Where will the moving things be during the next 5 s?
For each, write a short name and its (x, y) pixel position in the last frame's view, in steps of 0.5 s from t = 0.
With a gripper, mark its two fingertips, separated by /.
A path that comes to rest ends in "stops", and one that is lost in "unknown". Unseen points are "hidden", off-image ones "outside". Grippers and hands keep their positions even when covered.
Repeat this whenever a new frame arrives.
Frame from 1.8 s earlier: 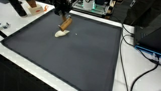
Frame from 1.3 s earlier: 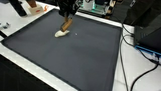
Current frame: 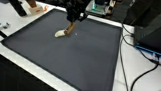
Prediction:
wooden dough roller: (70, 27) (71, 28) (72, 30) (72, 31) (70, 31) (67, 28) (65, 21) (63, 11) (64, 5) (66, 10) (66, 21)
gripper: (68, 17)/(73, 21) (69, 18)/(75, 23) (70, 20)/(76, 25) (70, 21)/(76, 26) (68, 21)/(74, 25) (62, 19)/(69, 22) (58, 10)/(66, 12) outside outside outside (60, 13)/(67, 12)

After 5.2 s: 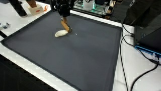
wooden dough roller: (66, 24) (66, 28) (67, 29) (65, 29) (64, 30) (62, 30) (59, 31) (57, 32) (56, 32) (58, 32) (58, 32)
gripper: (60, 17)/(67, 16) (61, 21)/(67, 20) (62, 23)/(68, 22) (61, 23)/(67, 22) (58, 23)/(64, 22) (56, 23)/(63, 23) (54, 24)/(60, 24) (52, 24)/(58, 24) (52, 25)/(59, 25) (57, 26)/(63, 25) (58, 26)/(64, 25)

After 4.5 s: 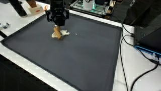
wooden dough roller: (58, 32) (58, 32) (59, 31) (60, 30) (60, 25) (58, 19) (59, 21) (58, 22) (59, 24) (62, 26) (64, 28)
gripper: (57, 26)/(63, 25) (58, 26)/(64, 25) (58, 26)/(64, 25) (59, 24)/(65, 22) (58, 19)/(64, 17) (54, 10)/(60, 9) (55, 12)/(61, 11) (52, 13)/(58, 10) (51, 16)/(55, 12) (54, 20)/(57, 16) (57, 20)/(59, 16)

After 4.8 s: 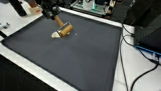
wooden dough roller: (64, 28) (65, 29) (66, 29) (67, 30) (66, 31) (65, 31) (65, 30) (62, 26) (58, 23) (56, 21) (54, 21)
gripper: (56, 21)/(58, 17) (58, 20)/(59, 16) (60, 22)/(61, 19) (59, 25)/(61, 22) (58, 26)/(60, 24) (58, 25)/(60, 24) (58, 24)/(60, 23) (55, 20)/(58, 18) (51, 15)/(55, 14) (48, 13)/(51, 14) (48, 13)/(51, 14)

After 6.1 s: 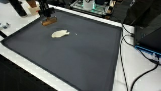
wooden dough roller: (49, 20) (49, 20) (49, 20) (49, 21) (50, 21) (51, 22) (52, 22) (52, 22) (52, 20) (53, 18) (57, 15)
gripper: (44, 13)/(47, 18) (45, 14)/(47, 19) (45, 14)/(48, 19) (46, 15)/(48, 20) (46, 15)/(49, 20) (48, 16)/(50, 21) (48, 16)/(51, 21) (49, 16)/(52, 21) (48, 12)/(52, 16) (48, 9)/(54, 11) (51, 5)/(58, 4)

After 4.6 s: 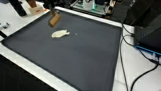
wooden dough roller: (54, 18) (58, 14) (59, 11) (59, 12) (61, 21) (62, 28) (62, 29) (60, 30) (57, 31) (55, 32) (53, 32)
gripper: (48, 8)/(54, 10) (52, 4)/(59, 3) (54, 1)/outside (54, 2)/outside (57, 13)/(63, 11) (59, 22)/(64, 20) (59, 24)/(65, 21) (57, 24)/(63, 22) (54, 25)/(60, 24) (52, 26)/(58, 24) (50, 26)/(56, 25)

